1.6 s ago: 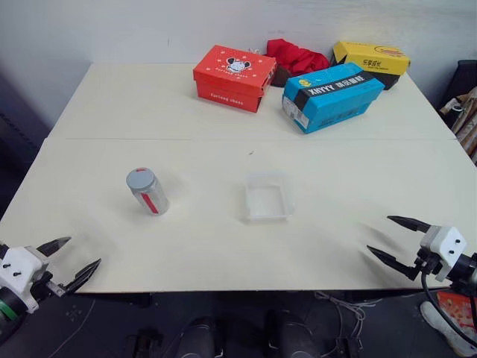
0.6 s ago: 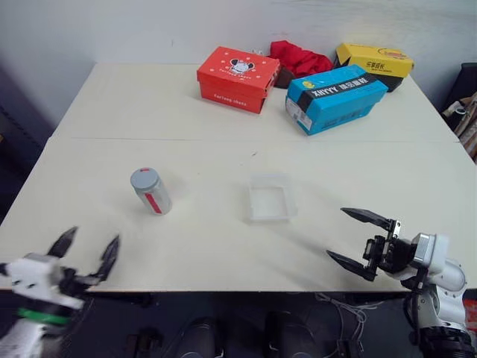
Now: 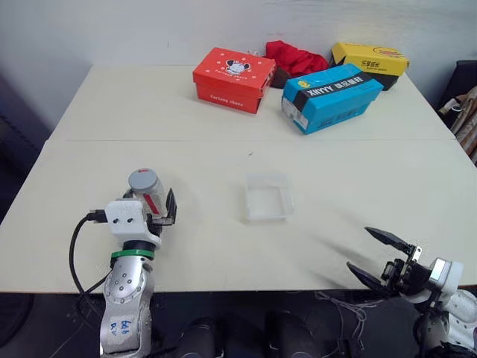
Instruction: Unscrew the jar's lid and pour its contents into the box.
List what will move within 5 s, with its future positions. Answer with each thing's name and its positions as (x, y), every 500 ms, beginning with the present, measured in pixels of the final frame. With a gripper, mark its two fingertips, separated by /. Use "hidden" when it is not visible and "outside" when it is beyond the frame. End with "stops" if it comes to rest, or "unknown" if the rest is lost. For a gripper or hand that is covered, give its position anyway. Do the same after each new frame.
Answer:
silver metal jar: (150, 195) (157, 187) (165, 179) (199, 187) (229, 192) (232, 195) (236, 204) (229, 183) (236, 188) (234, 188) (233, 192)
grey lid with red mark: (143, 180) (149, 171) (155, 162) (193, 169) (226, 175) (230, 179) (235, 189) (225, 163) (234, 169) (233, 170) (231, 174)
left gripper: (133, 187)/(171, 187) (149, 175)/(179, 182) (165, 163)/(188, 176) (207, 172)/(220, 195) (238, 178)/(245, 205) (243, 182)/(249, 210) (254, 191)/(255, 222) (244, 166)/(252, 194) (251, 172)/(258, 199) (249, 172)/(256, 198) (247, 175)/(254, 201)
right gripper: (364, 227)/(347, 262) (354, 202)/(335, 240) (343, 177)/(324, 218) (281, 159)/(265, 199) (226, 151)/(212, 188) (217, 162)/(210, 193) (222, 173)/(226, 210) (242, 135)/(237, 179) (222, 139)/(213, 181) (227, 139)/(220, 179) (251, 141)/(244, 178)

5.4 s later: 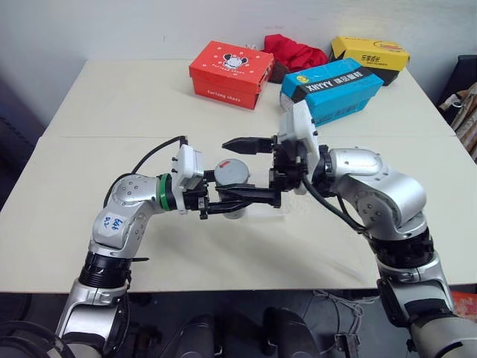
silver metal jar: (233, 191) (233, 191) (233, 191) (232, 191) (232, 191) (224, 188) (220, 162) (232, 142) (259, 122) (266, 135) (191, 162)
grey lid with red mark: (231, 174) (231, 173) (231, 173) (231, 172) (230, 172) (333, 163) (376, 203) (379, 204) (389, 208) (389, 208) hidden
left gripper: (247, 175)/(254, 201) (247, 175)/(254, 201) (247, 175)/(254, 201) (247, 174)/(254, 200) (247, 174)/(253, 200) (239, 172)/(247, 198) (233, 148)/(242, 169) (247, 130)/(251, 155) (267, 123)/(282, 116) (280, 138)/(291, 137) (194, 158)/(212, 157)
right gripper: (221, 146)/(215, 188) (220, 144)/(212, 184) (235, 150)/(230, 189) (227, 153)/(224, 189) (218, 157)/(215, 186) (328, 150)/(316, 166) (385, 189)/(361, 198) (358, 186)/(340, 219) (351, 199)/(332, 230) (352, 200)/(331, 229) (333, 193)/(316, 229)

